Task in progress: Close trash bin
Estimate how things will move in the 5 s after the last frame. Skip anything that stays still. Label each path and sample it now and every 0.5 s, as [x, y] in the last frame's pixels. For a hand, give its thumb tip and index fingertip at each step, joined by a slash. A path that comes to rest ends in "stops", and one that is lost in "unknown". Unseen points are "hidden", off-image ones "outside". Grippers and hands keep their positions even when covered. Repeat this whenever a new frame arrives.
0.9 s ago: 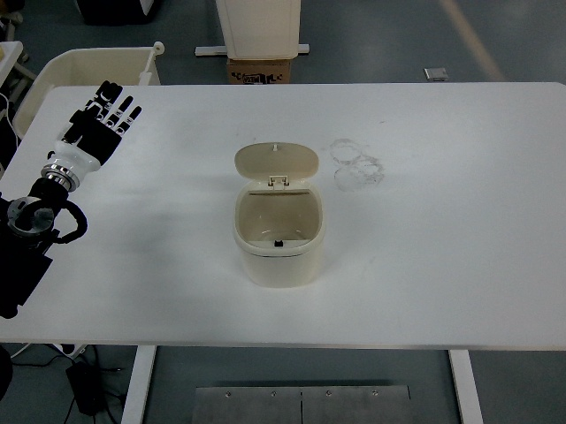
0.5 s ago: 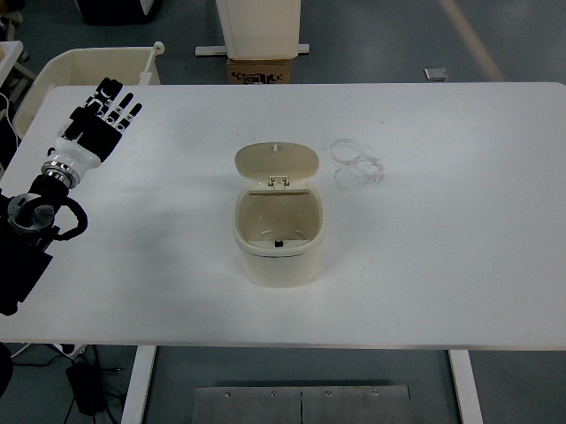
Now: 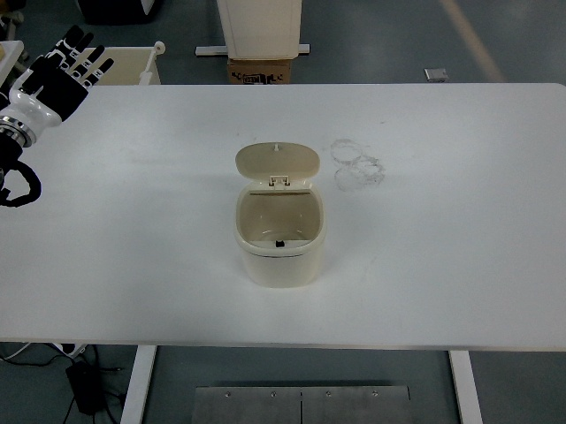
beige trash bin lid: [277, 161] [277, 161] [277, 161] [277, 161] [277, 161] [277, 161] [277, 161] [277, 161] [277, 164] [276, 176] [277, 190]
black and white robot hand: [74, 27]/[80, 31] outside outside [215, 28]/[239, 0] [233, 106]/[277, 32] [258, 143]/[313, 75] [255, 148]/[312, 81] [256, 183]/[315, 118] [259, 200]/[323, 135] [259, 225]/[323, 164] [261, 249]/[329, 188]

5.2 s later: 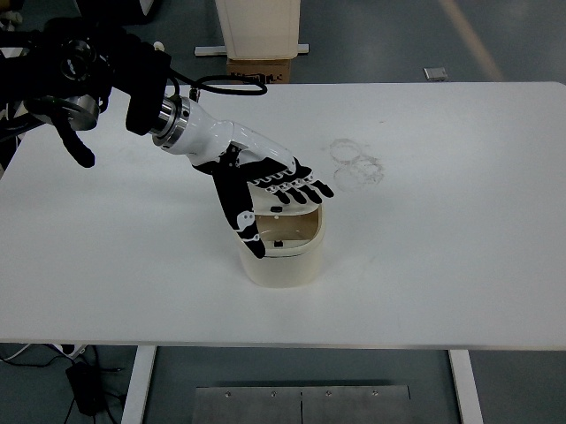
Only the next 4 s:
beige trash bin lid: [277, 194] [277, 199] [278, 209] stops
black and white robot hand: [262, 256]/[333, 195] [259, 265]/[331, 206] [255, 280]/[325, 222] [253, 285]/[323, 228] [256, 272]/[326, 214] [274, 210]/[345, 143] outside outside [135, 63]/[141, 70]

